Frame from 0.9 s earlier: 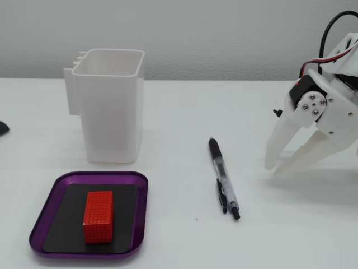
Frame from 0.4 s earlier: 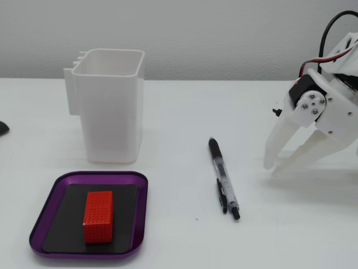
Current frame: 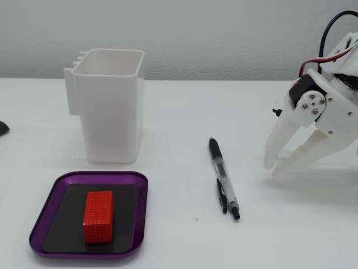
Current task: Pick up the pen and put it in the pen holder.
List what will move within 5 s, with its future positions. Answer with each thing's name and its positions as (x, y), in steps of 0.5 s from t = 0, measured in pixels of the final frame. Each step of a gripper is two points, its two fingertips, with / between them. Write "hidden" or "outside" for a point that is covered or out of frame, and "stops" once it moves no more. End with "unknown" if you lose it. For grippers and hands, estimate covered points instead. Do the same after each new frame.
black and clear pen: (224, 178) (224, 178) (224, 178) (224, 178) (224, 178) (232, 179) (232, 169) (207, 115) hidden (65, 36) (81, 45)
white robot gripper: (267, 168)/(273, 174) (267, 168)/(273, 174) (246, 168)/(266, 174) (225, 168)/(259, 173) (209, 173)/(256, 178) (220, 176)/(250, 178) (222, 167)/(240, 170) (201, 113)/(216, 119) outside (65, 32)/(68, 44) (80, 40)/(83, 52)

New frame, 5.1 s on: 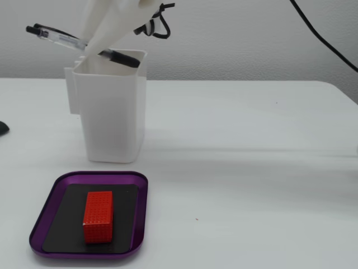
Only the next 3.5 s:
black and clear pen: (85, 47) (102, 105) stops
white robot gripper: (83, 43)/(87, 54) (96, 45)/(103, 55) outside (237, 74)/(257, 84) (238, 136)/(252, 148) (263, 165)/(269, 172) (269, 168)/(275, 175) (269, 168)/(275, 175)

